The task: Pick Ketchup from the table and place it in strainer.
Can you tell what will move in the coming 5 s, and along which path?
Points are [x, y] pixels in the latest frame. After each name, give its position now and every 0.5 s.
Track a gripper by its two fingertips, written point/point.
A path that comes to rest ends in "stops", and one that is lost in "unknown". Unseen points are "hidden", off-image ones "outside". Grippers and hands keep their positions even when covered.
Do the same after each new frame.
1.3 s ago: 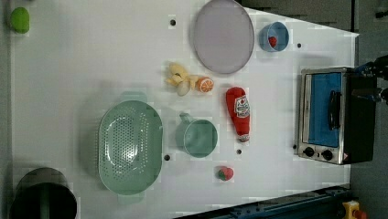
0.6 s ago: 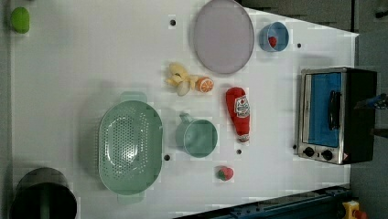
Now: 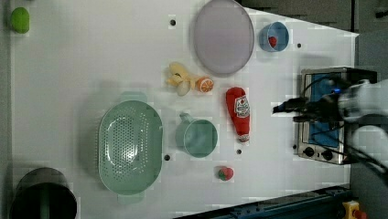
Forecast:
red plush ketchup bottle: [239, 113] [239, 113] [239, 112] [243, 111] [254, 106] [274, 96] [260, 100] [182, 136] [147, 143] [133, 140] [132, 140]
robot gripper: [273, 110]/[293, 119] [257, 110]/[275, 114] [238, 110]/[255, 112] [234, 115]/[247, 116] [239, 113]/[251, 114] [255, 104]/[267, 105] [238, 109]/[251, 112] [162, 146]/[175, 148] [130, 149]/[142, 151] [145, 140]/[165, 142] [231, 122]/[262, 135]

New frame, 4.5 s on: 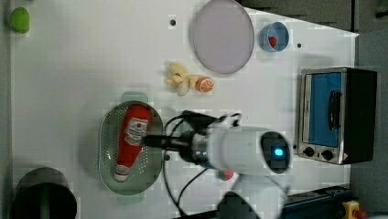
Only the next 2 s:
robot gripper: [141, 140]/[161, 143] [229, 123]/[260, 135] [276, 116]/[301, 134] [324, 109]/[342, 133] [363, 103]/[376, 132]

